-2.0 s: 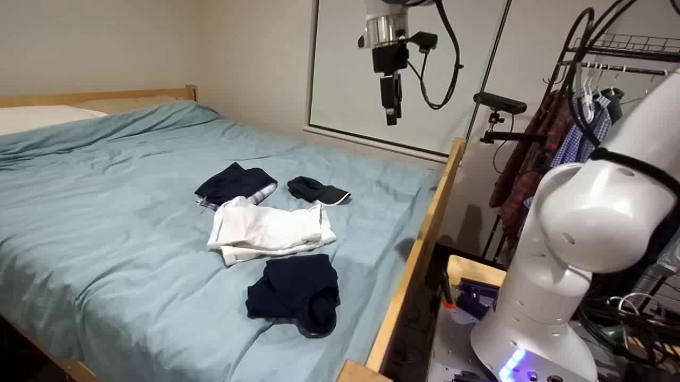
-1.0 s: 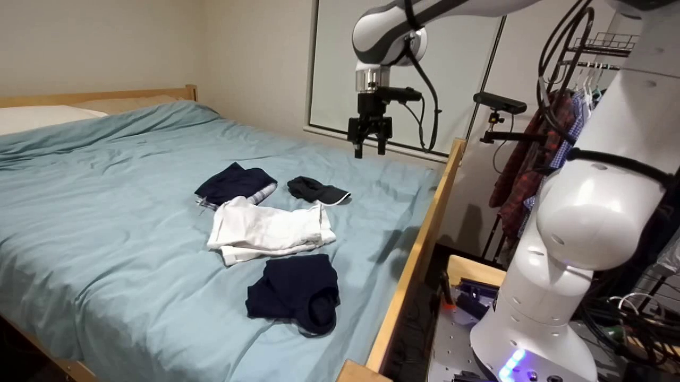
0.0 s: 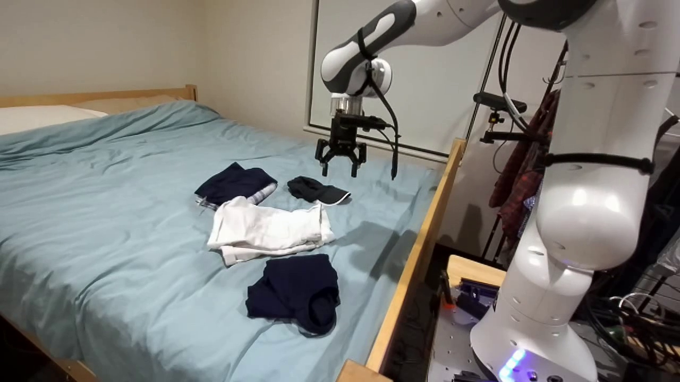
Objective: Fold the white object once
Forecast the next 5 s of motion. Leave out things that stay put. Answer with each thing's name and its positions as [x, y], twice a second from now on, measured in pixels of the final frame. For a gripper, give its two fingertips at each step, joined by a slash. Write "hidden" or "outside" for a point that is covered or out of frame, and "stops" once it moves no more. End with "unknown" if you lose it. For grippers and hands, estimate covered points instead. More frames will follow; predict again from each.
gripper: [353, 177]/[327, 176] [348, 197]/[321, 193] [345, 217]/[320, 214] [331, 214]/[306, 210] [331, 216]/[306, 212] [330, 217]/[305, 214] [331, 218]/[306, 215] [335, 227]/[310, 224] [330, 234]/[307, 229] [324, 234]/[312, 231] [316, 227]/[314, 226]

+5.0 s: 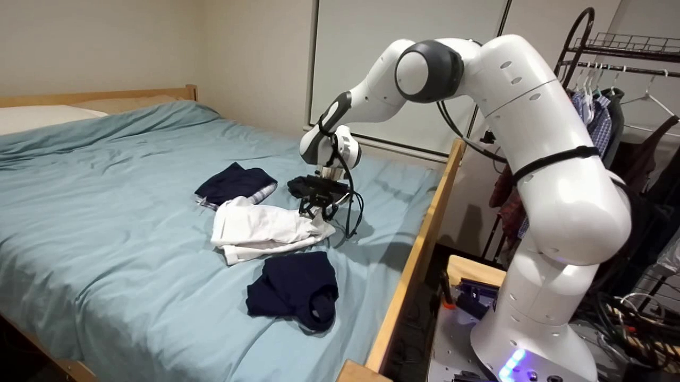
gripper: [316, 227]/[314, 226] [314, 217]/[312, 216] [303, 204]/[301, 204] [312, 212]/[310, 212] [327, 227]/[322, 227] [329, 227]/[312, 226] [326, 228]/[302, 224] [322, 233]/[298, 226] [326, 226]/[302, 219] [317, 227]/[295, 216] [316, 232]/[298, 223]

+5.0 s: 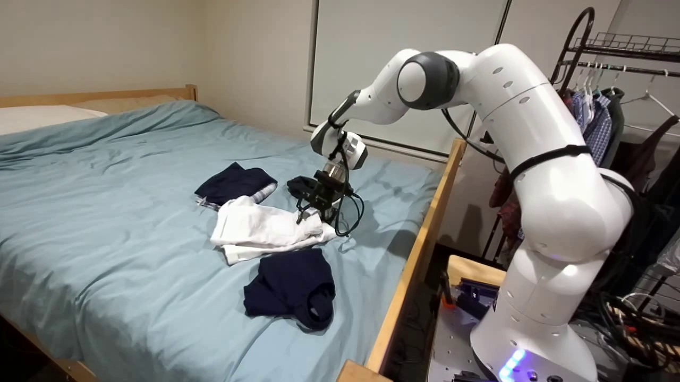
white garment: [270, 230] [270, 228] [261, 227] [248, 228] [242, 229] stops
gripper: [316, 232]/[298, 223] [313, 219]/[306, 217] [293, 207]/[290, 207] [257, 209]/[254, 209] [244, 214]/[241, 214] [241, 220]/[233, 223] [224, 229]/[204, 239] [219, 197]/[194, 207] [233, 161]/[209, 171] [269, 160]/[247, 168] [272, 162]/[250, 169]

